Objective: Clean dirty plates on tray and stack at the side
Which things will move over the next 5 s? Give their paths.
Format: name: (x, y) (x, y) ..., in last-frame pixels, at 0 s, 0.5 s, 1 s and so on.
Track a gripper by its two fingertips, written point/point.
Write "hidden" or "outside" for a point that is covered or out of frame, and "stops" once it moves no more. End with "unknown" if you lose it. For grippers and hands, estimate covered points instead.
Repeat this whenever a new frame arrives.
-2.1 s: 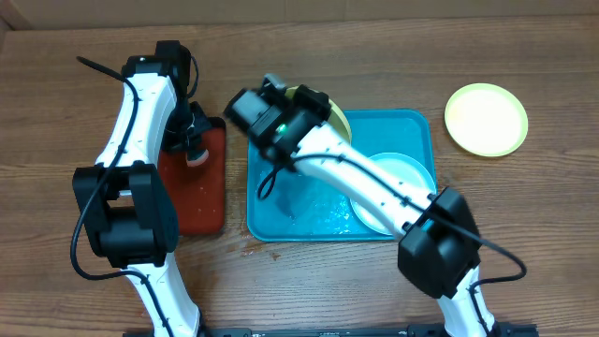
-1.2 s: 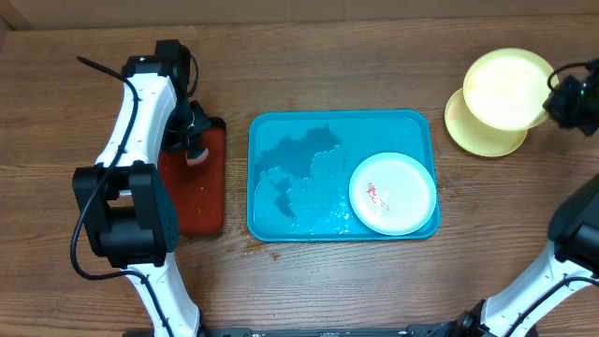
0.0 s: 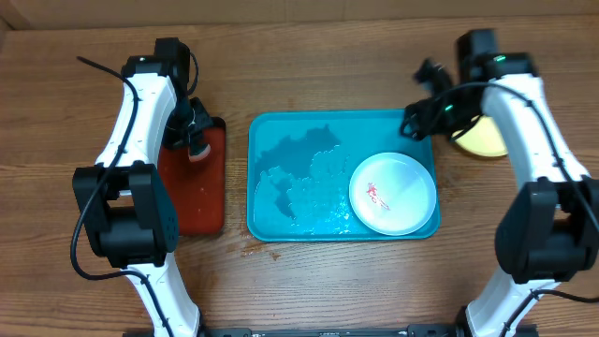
light blue plate: (393, 193) (393, 193) (393, 189) (393, 188) (392, 188) (388, 192) (382, 195) (368, 173) (363, 159) (356, 155) (344, 157)
pink and dark green sponge: (197, 147) (197, 147) (197, 147) (199, 147) (200, 146) (201, 146) (203, 146) (204, 150) (191, 170) (185, 169) (213, 151)
robot's left gripper: (192, 143)/(193, 143) (192, 143)/(193, 143) (192, 143)/(193, 143) (193, 143)/(194, 142) (195, 142)/(195, 142) (197, 142)/(197, 142) (200, 141)/(200, 141) (201, 145)/(201, 145) (189, 167)/(189, 167) (181, 173)/(181, 173) (194, 136)/(194, 136)
robot's right gripper: (409, 137)/(437, 127) (406, 165)/(427, 153) (407, 176)/(431, 164) (409, 154)/(434, 140) (413, 172)/(438, 160) (413, 175)/(434, 171) (414, 187)/(436, 185) (418, 175)/(418, 175) (411, 157)/(411, 157) (410, 157)/(410, 157) (390, 154)/(390, 154)

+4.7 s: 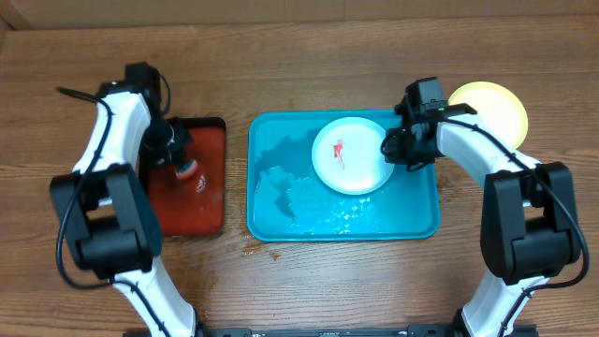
light blue plate: (353, 155) (337, 158) (336, 158) (335, 158) (335, 157) (336, 157) (337, 157) (340, 155) (345, 147) (351, 137) (325, 121)
pink and dark green sponge: (184, 165) (242, 141) (282, 139) (299, 138) (316, 137) (337, 152) (315, 147) (267, 131) (204, 154) (182, 176) (181, 173)
robot's left gripper: (180, 159)/(180, 159) (246, 132)/(246, 132) (338, 143)/(338, 142) (324, 155)/(325, 155) (319, 128)/(319, 128) (340, 151)/(341, 151) (298, 145)/(298, 145) (251, 120)/(252, 120) (196, 157)/(196, 157) (171, 176)/(209, 157) (173, 146)/(212, 126)
robot's right gripper: (402, 156)/(402, 156) (387, 156)/(387, 156) (388, 160)/(388, 160) (387, 161)/(387, 161) (386, 162)/(386, 162) (386, 162)/(387, 162) (385, 161)/(385, 161) (392, 149)/(392, 149) (396, 144)/(396, 144) (401, 124)/(401, 124) (345, 101)/(345, 101)

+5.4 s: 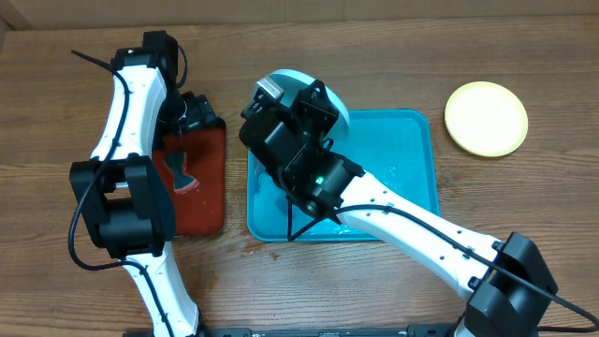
light blue plate: (304, 107) (335, 101) (500, 77) (503, 101) (487, 118) stops
robot's right gripper: (325, 94)/(325, 94) (377, 86)/(377, 86) (550, 96)/(550, 96) (549, 121)/(549, 121) (521, 125)/(549, 148) (486, 141)/(535, 168) (446, 170)/(499, 189) (444, 168)/(496, 185) (436, 183)/(488, 182) (433, 201)/(484, 193) (434, 191)/(485, 184)

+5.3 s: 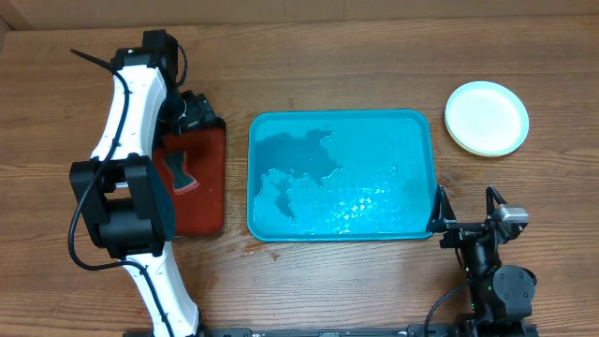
robot's left gripper: (166, 146)/(206, 126) (166, 146)/(206, 126) (166, 146)/(206, 127) (169, 93)/(214, 81) (171, 142)/(221, 149) (163, 175)/(215, 179) (160, 192)/(211, 190) (161, 201)/(211, 196) stops

